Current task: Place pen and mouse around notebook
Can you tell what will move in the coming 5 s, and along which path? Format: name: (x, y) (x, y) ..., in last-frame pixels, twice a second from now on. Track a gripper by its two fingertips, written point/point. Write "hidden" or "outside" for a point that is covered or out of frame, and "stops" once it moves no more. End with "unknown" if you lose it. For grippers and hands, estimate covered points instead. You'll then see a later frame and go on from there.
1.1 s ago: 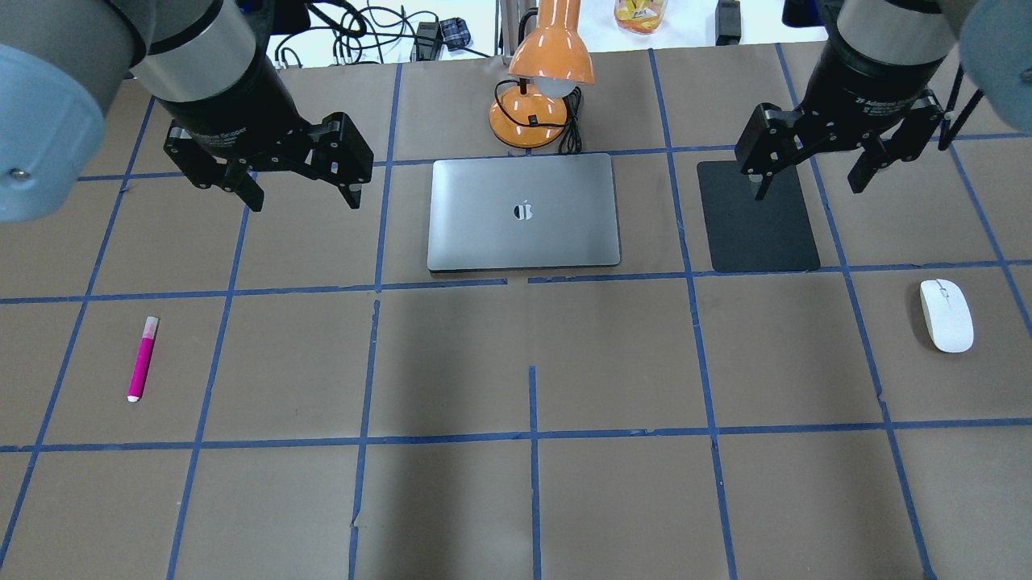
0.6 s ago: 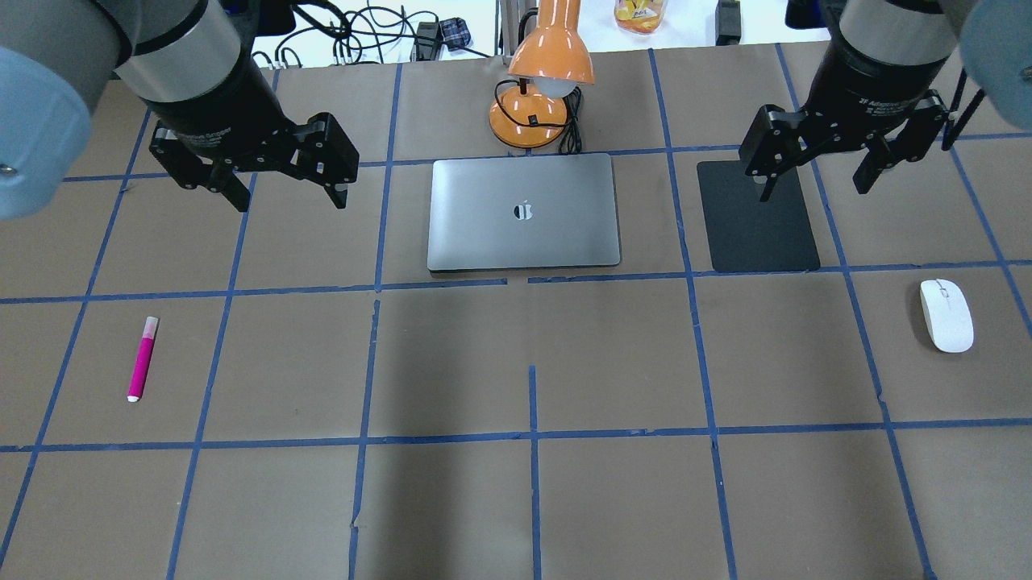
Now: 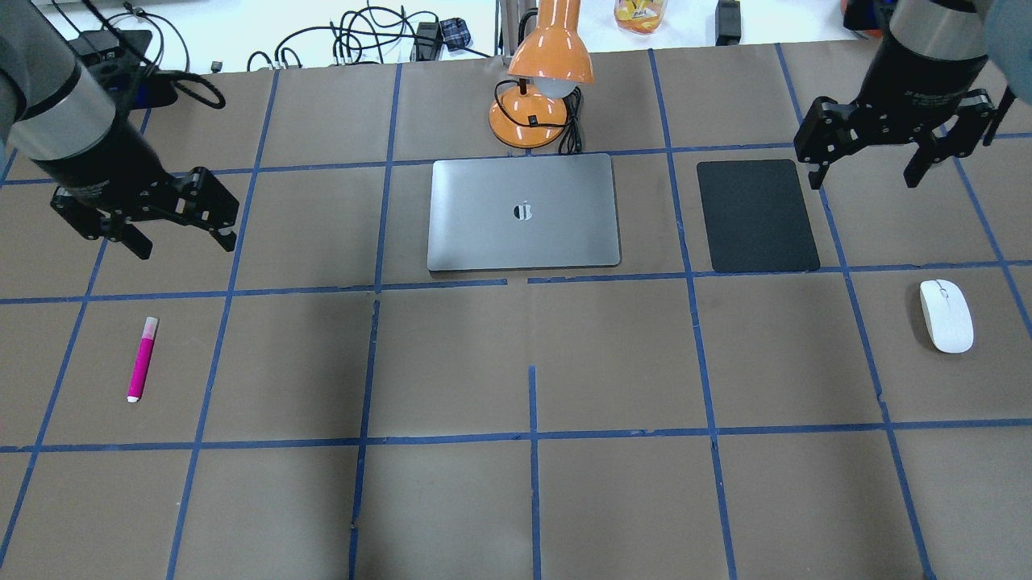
pink pen: (142, 359) (142, 359) (143, 359) (145, 359) (147, 359) (149, 358) (206, 347) (294, 337) (397, 336) (487, 337) (515, 348)
white computer mouse: (947, 316) (947, 316) (947, 316) (947, 316) (947, 316) (947, 316) (947, 316) (947, 316) (944, 311) (939, 298) (875, 246)
robot's left gripper: (157, 251)/(235, 244) (104, 304)/(166, 303) (106, 341)/(161, 340) (122, 352)/(172, 350) (139, 351)/(167, 350) (149, 350)/(159, 348) (199, 349)/(208, 344) (288, 335)/(297, 328) (399, 337)/(406, 328) (479, 342)/(482, 332) (503, 354)/(505, 344)
robot's right gripper: (811, 185)/(899, 183) (925, 191)/(1006, 197) (940, 239)/(1010, 245) (932, 273)/(999, 279) (919, 288)/(983, 294) (915, 296)/(978, 302) (913, 302)/(974, 308) (921, 306)/(963, 310) (924, 304)/(965, 307) (920, 290)/(961, 293) (852, 233)/(893, 233)

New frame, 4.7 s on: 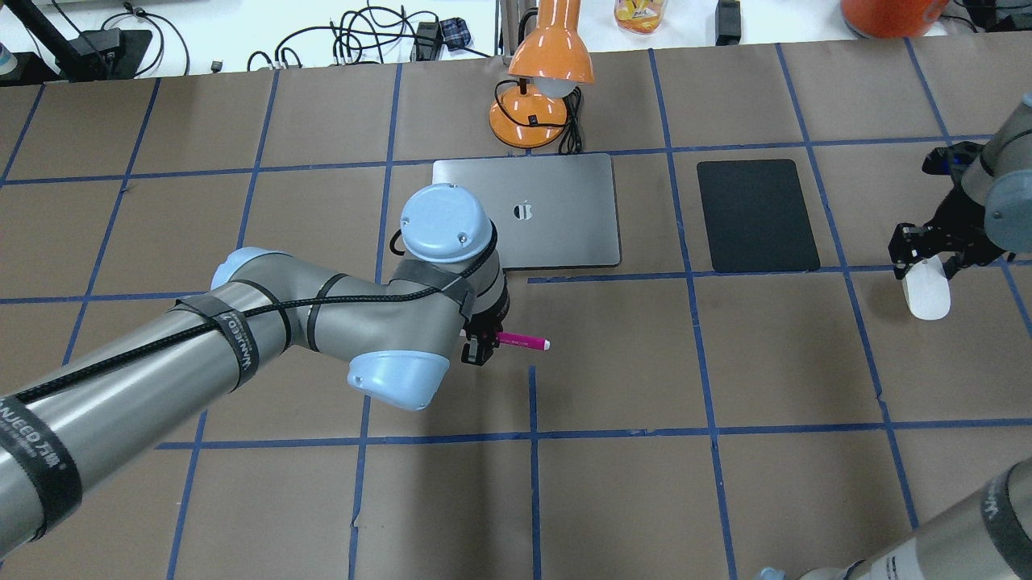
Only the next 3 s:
pink pen: (506, 338) (521, 354) (529, 351) stops
white computer mouse: (924, 285) (841, 218) (781, 187) (759, 196) stops
robot's left gripper: (492, 343)/(495, 333) (508, 360)/(510, 350) (517, 358)/(519, 348) (520, 359)/(523, 346) (499, 350)/(520, 297) (401, 329)/(456, 285) (311, 275)/(394, 252)
robot's right gripper: (898, 273)/(940, 275) (819, 209)/(859, 208) (757, 180)/(793, 180) (736, 192)/(771, 194) (730, 190)/(785, 193) (746, 164)/(807, 166) (757, 157)/(834, 161)

